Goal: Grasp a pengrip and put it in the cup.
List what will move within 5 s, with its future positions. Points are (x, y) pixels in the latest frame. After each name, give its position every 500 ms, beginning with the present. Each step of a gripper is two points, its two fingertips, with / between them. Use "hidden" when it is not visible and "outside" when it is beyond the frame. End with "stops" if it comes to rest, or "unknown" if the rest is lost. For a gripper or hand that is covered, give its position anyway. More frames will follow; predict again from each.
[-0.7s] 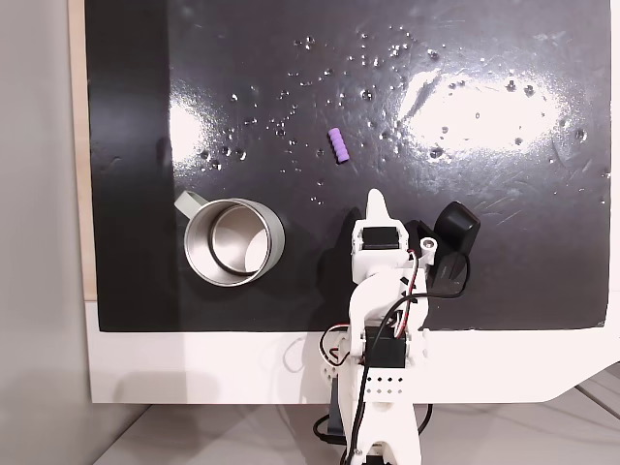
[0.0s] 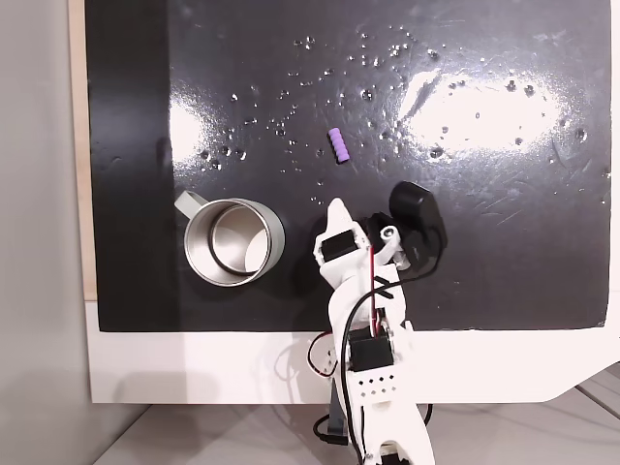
gripper: (343, 208)/(343, 208) (321, 236)/(321, 236) (365, 203)/(365, 203) (362, 152)/(362, 152) (372, 129)/(372, 129) (372, 149)/(331, 140) (360, 125)/(317, 120) (352, 145)/(311, 145) (351, 156)/(341, 156) (363, 166)/(362, 166) (369, 184)/(368, 184)

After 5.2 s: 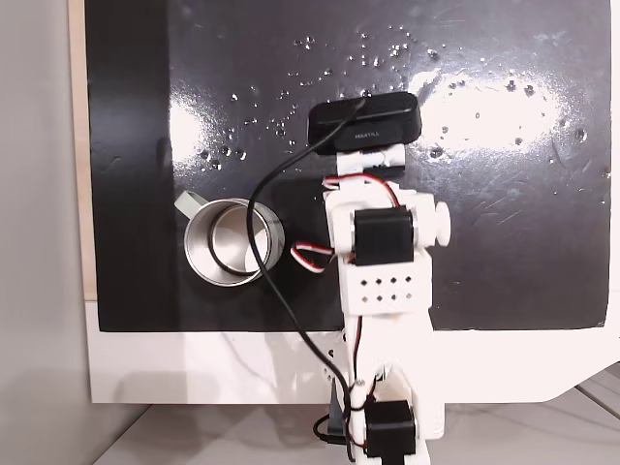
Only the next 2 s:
gripper: (367, 210)/(366, 210) (324, 258)/(323, 259) (278, 278)/(277, 278) (233, 242)/(232, 242) (217, 233)/(191, 232)

